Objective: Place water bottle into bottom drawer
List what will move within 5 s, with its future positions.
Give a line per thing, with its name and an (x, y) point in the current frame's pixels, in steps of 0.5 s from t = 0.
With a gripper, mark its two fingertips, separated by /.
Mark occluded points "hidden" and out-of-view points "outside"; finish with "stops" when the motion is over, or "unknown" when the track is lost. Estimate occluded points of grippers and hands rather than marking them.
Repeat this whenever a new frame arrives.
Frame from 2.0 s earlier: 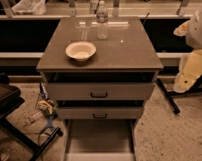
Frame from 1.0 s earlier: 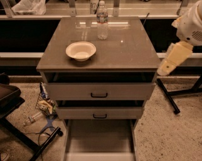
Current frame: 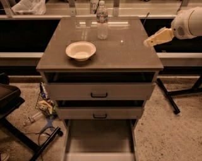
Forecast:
clear plastic water bottle: (102, 21) (102, 21) (102, 21) (102, 21) (102, 21) (102, 21) (102, 21) (103, 20) (102, 20) (103, 19) (107, 15)
robot gripper with yellow fingers: (146, 44)/(149, 38) (137, 38)/(141, 33) (126, 29)/(130, 25) (116, 21)/(119, 17) (109, 19)/(113, 15) (103, 20)/(106, 16) (97, 20)/(99, 16) (98, 18)/(99, 15) (97, 17)/(99, 14) (98, 16)/(100, 13) (102, 11)/(104, 8)

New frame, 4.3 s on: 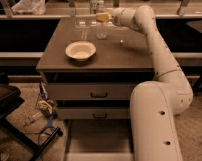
clear plastic water bottle: (101, 21) (106, 16) (110, 12) (120, 7) (139, 1) (141, 5) (136, 19) (157, 56) (157, 79) (146, 94) (135, 110)
robot gripper with yellow fingers: (97, 17)/(98, 14) (101, 12)/(102, 9) (105, 8)/(106, 4) (108, 4)/(109, 1) outside outside (132, 13)/(140, 4) (152, 53)/(164, 44) (152, 77)/(164, 68) (141, 93)/(151, 84) (131, 110)/(140, 99)

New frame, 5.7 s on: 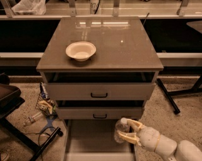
clear plastic water bottle: (121, 131) (121, 131) (114, 132) (102, 133) (93, 135) (87, 138) (84, 139) (85, 141) (85, 143) (84, 145) (83, 147)
robot gripper with yellow fingers: (117, 133)/(126, 120) (117, 133)/(125, 121) (110, 133)/(117, 122) (98, 135)/(103, 124) (89, 137)/(94, 127) (84, 139)/(88, 129) (80, 141)/(85, 131) (82, 143)/(86, 133) (82, 145)/(86, 135) (81, 147)/(85, 137) (80, 149)/(84, 139)

